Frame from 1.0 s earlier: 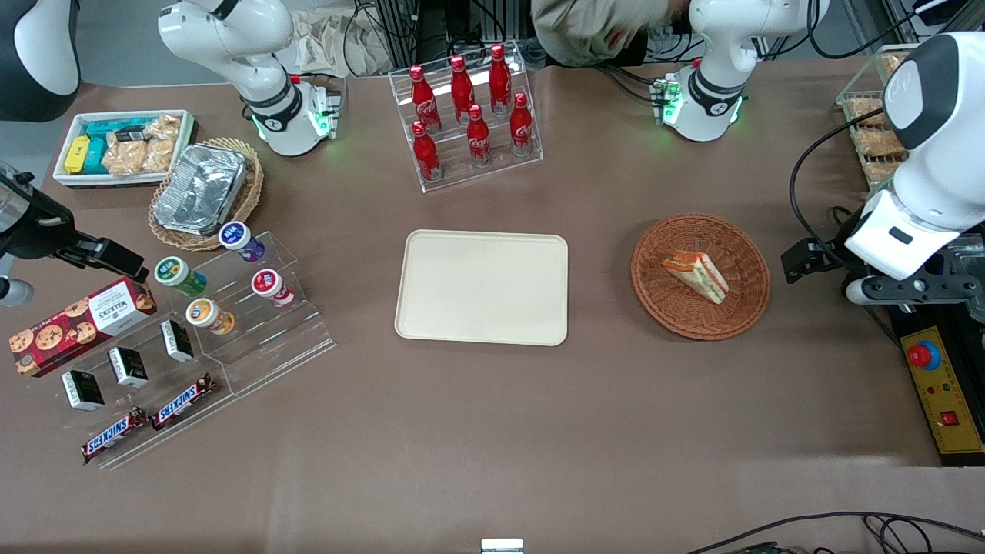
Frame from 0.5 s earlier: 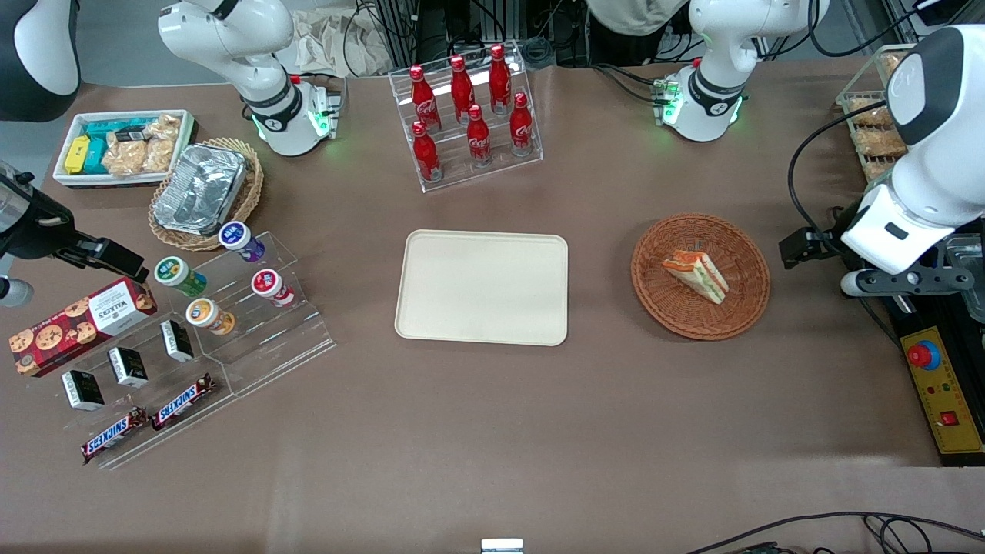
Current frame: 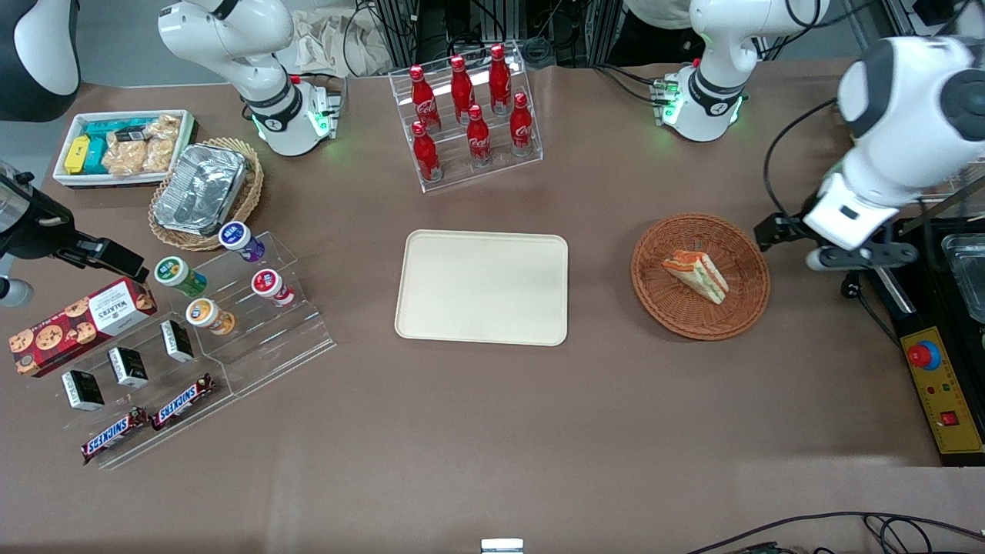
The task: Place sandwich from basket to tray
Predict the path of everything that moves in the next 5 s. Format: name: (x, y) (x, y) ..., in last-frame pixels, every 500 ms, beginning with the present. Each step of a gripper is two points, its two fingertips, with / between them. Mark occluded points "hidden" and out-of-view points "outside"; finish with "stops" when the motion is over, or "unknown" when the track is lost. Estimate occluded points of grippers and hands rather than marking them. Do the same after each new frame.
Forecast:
wrapped triangular sandwich: (697, 275) (697, 275) (697, 275) (697, 275) (698, 276) (699, 276) (700, 277) (712, 271) (738, 259) (722, 256) (663, 265)
gripper: (760, 247)/(812, 243) (729, 246)/(770, 235) (714, 262)/(745, 239) (701, 275)/(728, 249) (692, 281)/(716, 254) (686, 283)/(708, 258) (692, 276)/(698, 268) (705, 269)/(709, 263) (739, 246)/(745, 241) (733, 239)/(741, 235) (667, 234)/(676, 232)

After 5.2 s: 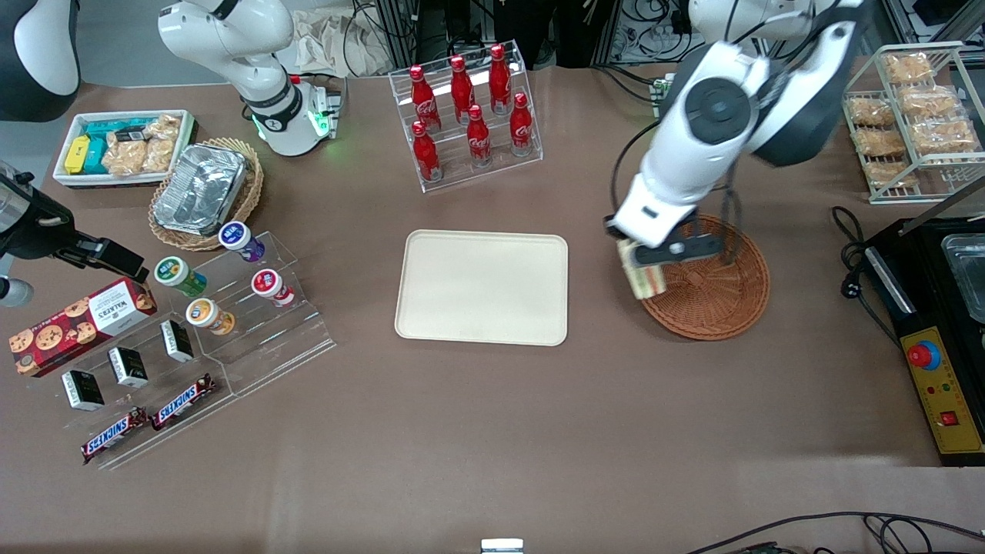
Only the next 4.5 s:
wrapped triangular sandwich: (642, 268) (580, 288) (552, 299) (545, 304) stops
gripper: (631, 242)/(640, 240) (564, 265)/(572, 265) (536, 281)/(542, 282) (539, 290)/(549, 291) (552, 284)/(589, 285) (648, 284)/(699, 274) (744, 284)/(796, 270) (771, 266)/(822, 266) (744, 268)/(795, 266) (751, 260)/(803, 254)

